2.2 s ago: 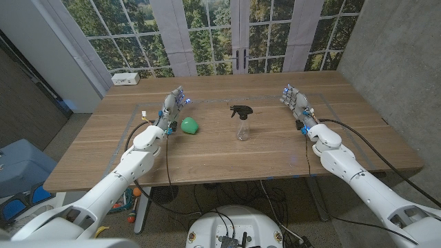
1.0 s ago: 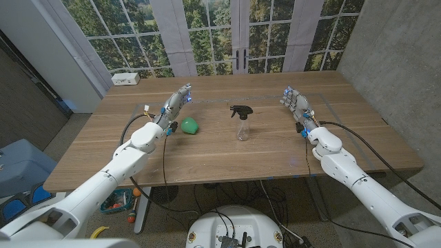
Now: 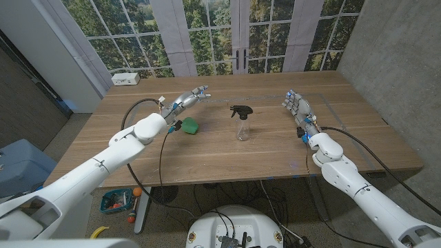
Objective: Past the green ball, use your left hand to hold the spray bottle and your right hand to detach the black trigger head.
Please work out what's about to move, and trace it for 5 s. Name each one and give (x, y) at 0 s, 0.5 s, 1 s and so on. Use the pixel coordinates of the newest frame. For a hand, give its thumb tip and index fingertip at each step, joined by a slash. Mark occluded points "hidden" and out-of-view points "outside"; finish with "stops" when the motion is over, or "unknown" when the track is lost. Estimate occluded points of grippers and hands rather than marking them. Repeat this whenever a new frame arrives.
black trigger head with tube: (242, 112) (242, 112) (242, 112) (242, 112) (242, 112) (242, 112) (242, 112) (242, 112) (244, 109) (246, 105) (250, 101)
left robot hand: (210, 96)/(208, 86) (218, 103)/(216, 92) (221, 110)/(221, 97) (224, 118)/(227, 103) (227, 125)/(232, 108) (233, 126)/(236, 111) (238, 128)/(240, 114) (245, 130)/(247, 117) (247, 130)/(250, 119) (249, 127)/(250, 118) (250, 123)/(249, 112)
right robot hand: (283, 104)/(290, 90) (283, 105)/(291, 92) (283, 106)/(291, 92) (283, 107)/(291, 93) (283, 107)/(290, 94) (285, 108)/(292, 94) (287, 109)/(295, 95) (290, 109)/(298, 95) stops

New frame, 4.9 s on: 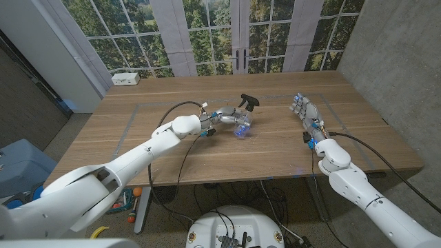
clear plastic spray bottle: (243, 125) (243, 115) (244, 109) (245, 106) (243, 102) (242, 96) (242, 94) stops
black trigger head with tube: (249, 103) (251, 92) (254, 86) (258, 84) (256, 82) (255, 80) (256, 82) (258, 85) stops
left robot hand: (249, 125)/(249, 114) (250, 115)/(248, 105) (252, 109)/(249, 98) (253, 107)/(250, 95) (253, 103)/(248, 90) (252, 100)/(244, 84) stops
right robot hand: (290, 107)/(298, 94) (289, 103)/(295, 90) (287, 98)/(291, 85) (286, 95)/(286, 81) (284, 94)/(282, 79) (282, 95)/(278, 77) (279, 94)/(272, 73) (276, 93)/(267, 73) (271, 94)/(264, 78) (266, 94)/(261, 82) (263, 92)/(262, 80)

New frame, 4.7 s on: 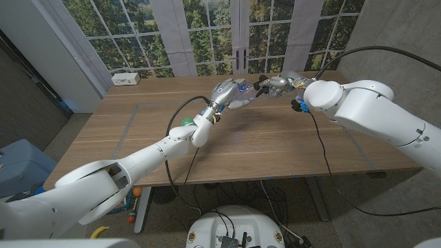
right robot hand: (264, 94)/(260, 84) (263, 91)/(263, 78) (257, 86)/(263, 73) (259, 79)/(262, 68) (274, 74)/(265, 65) (283, 75)/(274, 64) (279, 75)/(271, 62) (279, 76)/(270, 64) (271, 78)/(264, 75) (260, 82)/(262, 76) (264, 77)/(259, 72)

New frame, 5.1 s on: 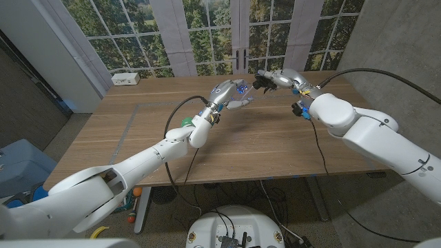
right robot hand: (265, 75)/(258, 72) (262, 78)/(259, 73) (259, 81)/(259, 73) (256, 83)/(259, 74) (268, 75)/(264, 71) (272, 74)/(268, 68) (267, 80)/(269, 67) (265, 80)/(269, 68) (265, 76)/(268, 69) (270, 64)/(270, 69) (268, 63)/(264, 67)

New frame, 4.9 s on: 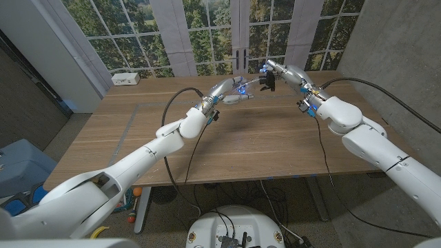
clear plastic spray bottle: (243, 90) (242, 89) (242, 87) (243, 86) (243, 86) (243, 87) (242, 87) (241, 89) (240, 90) (238, 93) (235, 99)
black trigger head with tube: (267, 81) (266, 79) (265, 75) (265, 73) (267, 72) (274, 69) (283, 66) (291, 64) (297, 63) (294, 70) (287, 82)
left robot hand: (254, 96)/(245, 79) (252, 95)/(243, 78) (253, 92)/(242, 76) (253, 90)/(242, 75) (254, 90)/(242, 74) (254, 90)/(242, 75) (253, 91)/(241, 76) (252, 92)/(241, 78) (250, 94)/(240, 79) (249, 97)/(237, 83) (243, 105)/(234, 90)
right robot hand: (269, 62)/(264, 68) (265, 68)/(266, 60) (265, 74)/(269, 65) (265, 75)/(271, 66) (267, 73)/(273, 64) (274, 69)/(280, 61) (285, 64)/(288, 57) (293, 62)/(297, 56) (300, 62)/(306, 55) (298, 69)/(302, 63) (289, 80)/(295, 75)

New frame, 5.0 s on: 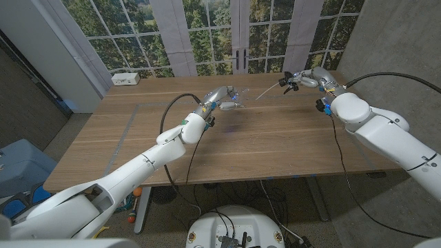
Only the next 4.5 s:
clear plastic spray bottle: (235, 99) (232, 107) (231, 110) (229, 113) (228, 116) (230, 115) (234, 114) stops
black trigger head with tube: (287, 82) (283, 95) (281, 103) (280, 111) (279, 117) (280, 123) (282, 128) stops
left robot hand: (243, 105)/(234, 90) (236, 112)/(232, 96) (234, 116)/(232, 100) (231, 120)/(232, 104) (229, 123)/(232, 107) (230, 123)/(235, 106) (233, 121)/(236, 100) (234, 112)/(234, 93) (234, 99)/(232, 87) (234, 92)/(231, 84)
right robot hand: (289, 80)/(295, 75) (285, 91)/(289, 88) (284, 99)/(286, 95) (284, 107)/(284, 102) (284, 113)/(282, 108) (287, 115)/(279, 111) (290, 113)/(275, 110) (289, 105)/(276, 97) (285, 94)/(281, 80) (283, 88)/(285, 70)

